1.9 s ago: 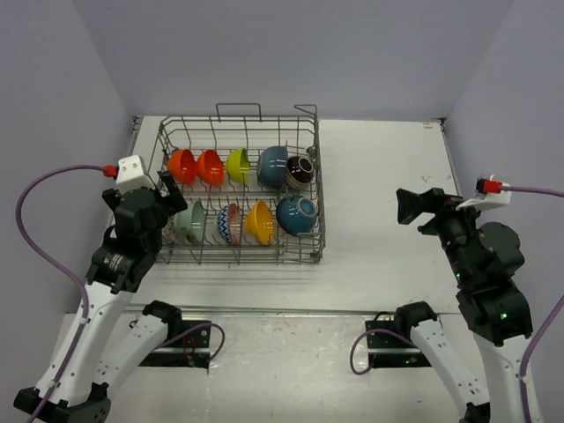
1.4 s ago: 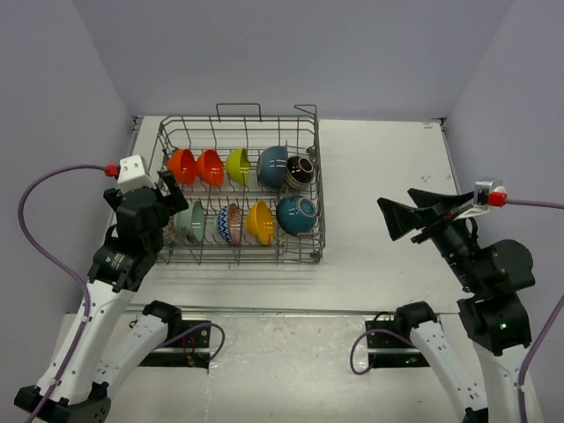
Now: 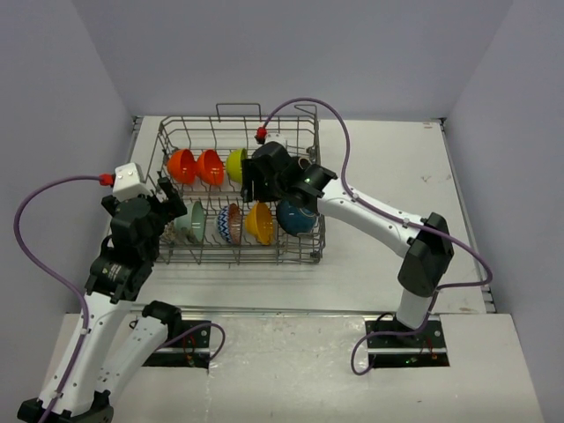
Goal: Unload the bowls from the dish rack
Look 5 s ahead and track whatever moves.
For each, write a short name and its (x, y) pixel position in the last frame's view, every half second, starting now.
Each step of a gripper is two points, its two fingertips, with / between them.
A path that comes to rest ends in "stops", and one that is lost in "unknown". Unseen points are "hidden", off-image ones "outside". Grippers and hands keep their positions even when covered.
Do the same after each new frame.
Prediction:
yellow bowl: (260, 222) (260, 222) (260, 222) (260, 222) (260, 222) (258, 219) (256, 203) (256, 171) (345, 145) (379, 154) (375, 169)
robot's right gripper: (243, 193)/(264, 191) (252, 210)/(264, 209) (250, 218)/(258, 218) (250, 220)/(254, 220) (249, 222)/(250, 222) (250, 220)/(251, 220) (247, 209)/(248, 209) (244, 186)/(244, 186) (344, 123)/(345, 124) (362, 148)/(363, 148) (361, 170)/(361, 170)

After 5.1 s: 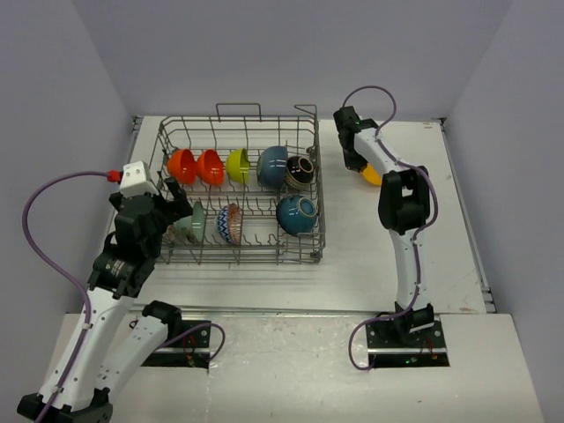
blue zigzag bowl with red interior: (229, 224) (229, 224) (229, 224) (229, 224) (229, 224) (229, 224) (229, 224) (227, 224) (222, 223) (216, 218) (212, 184)
robot's left gripper: (148, 201)/(183, 191) (150, 201)/(184, 191) (141, 203)/(176, 192) (132, 205)/(167, 191) stops
robot's right gripper: (361, 171)/(362, 170) (357, 165)/(371, 163) (359, 125)/(381, 126) (236, 182)/(258, 180) (215, 212)/(240, 212) (217, 223)/(234, 224) (216, 219)/(223, 221) (217, 223)/(219, 223) (215, 218)/(216, 218) (212, 214)/(212, 214) (207, 185)/(207, 185)

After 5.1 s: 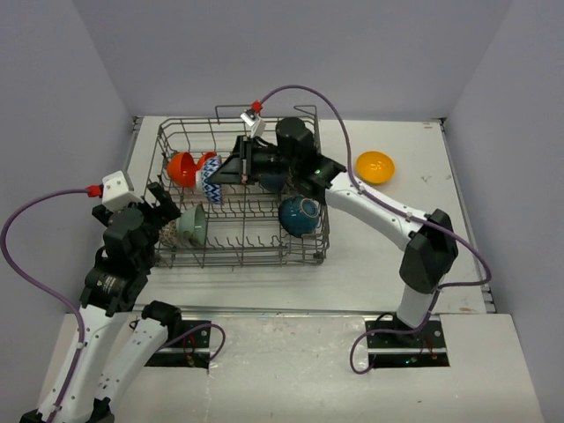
blue zigzag bowl with red interior: (211, 180) (332, 114) (361, 140) (383, 160) (380, 163) stops
robot's left gripper: (132, 206)/(167, 192) (133, 206)/(168, 192) (136, 206)/(170, 192) (136, 206)/(171, 192) (136, 206)/(171, 192) (136, 206)/(171, 192) (132, 210)/(167, 194) (103, 224)/(133, 200) (105, 223)/(137, 199) stops
robot's right gripper: (210, 179)/(211, 179) (361, 105)/(362, 105) (375, 144)/(376, 144) (368, 162)/(369, 162) (363, 163)/(367, 163) (359, 158)/(367, 157) (291, 146)/(302, 144) (200, 223)/(212, 224) (186, 222)/(196, 224) (184, 226)/(186, 226) (184, 223)/(185, 224)

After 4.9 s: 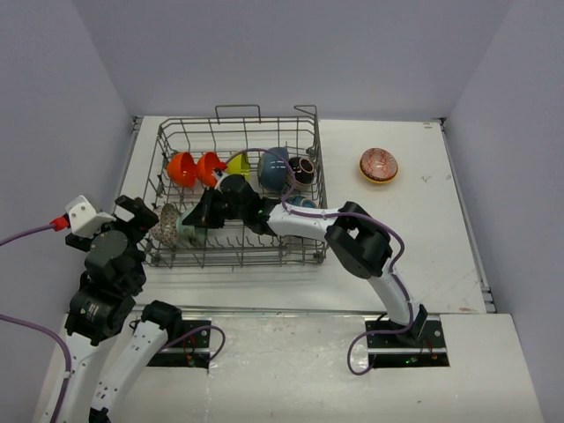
pale green bowl: (192, 226) (192, 226) (186, 221) (198, 187) (306, 127) (394, 113) (388, 147) (383, 157) stops
robot's right gripper: (184, 224)/(185, 224) (184, 223)/(186, 224) (181, 215)/(182, 216) (178, 201)/(179, 201) (299, 97)/(301, 97) (373, 119)/(375, 119) (371, 152)/(373, 152) (370, 160)/(371, 160) (365, 165)/(376, 162) (366, 163)/(373, 162) (367, 165)/(369, 164)

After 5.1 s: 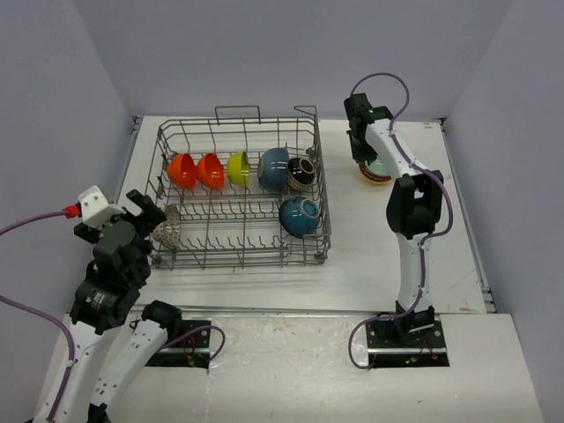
brown and white patterned bowl: (166, 226) (166, 226) (166, 226) (166, 226) (166, 226) (166, 226) (165, 226) (164, 226) (166, 216) (175, 185) (185, 155)
robot's left gripper: (114, 217)/(147, 196) (114, 217)/(147, 196) (118, 216)/(151, 195) (93, 226)/(123, 200) (89, 224)/(120, 198) (92, 225)/(122, 199) (93, 225)/(123, 198) (94, 225)/(124, 198) (94, 225)/(124, 198) (93, 226)/(122, 199) (86, 227)/(115, 200)
robot's right gripper: (366, 165)/(369, 164) (367, 159)/(371, 158) (306, 135)/(317, 133) (181, 216)/(193, 217) (159, 227)/(171, 228) (155, 229)/(161, 230) (157, 219)/(158, 220) (157, 218)/(157, 218) (156, 215)/(157, 216) (151, 207)/(152, 208) (162, 169)/(162, 170)

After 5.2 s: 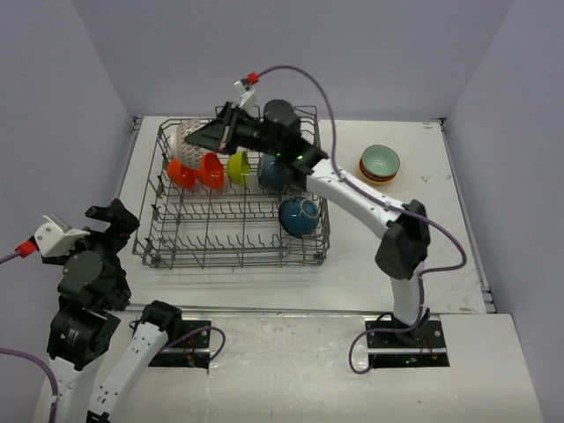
brown and white patterned bowl: (188, 145) (369, 98) (393, 138) (385, 152) (381, 161) stops
robot's left gripper: (87, 226)/(116, 199) (102, 220)/(133, 196) (113, 216)/(146, 195) (117, 214)/(151, 194) (118, 214)/(152, 194) (118, 214)/(151, 194) (118, 214)/(151, 194) (118, 214)/(151, 194) (119, 213)/(153, 194) (136, 199)/(170, 184) (150, 188)/(185, 176)
robot's right gripper: (187, 139)/(187, 139) (366, 89)/(367, 89) (376, 140)/(377, 140) (369, 156)/(370, 156) (368, 165)/(369, 164) (367, 164)/(375, 162) (369, 163)/(373, 162) (369, 165)/(370, 165) (369, 145)/(375, 145) (331, 142)/(341, 142) (279, 156)/(288, 157)

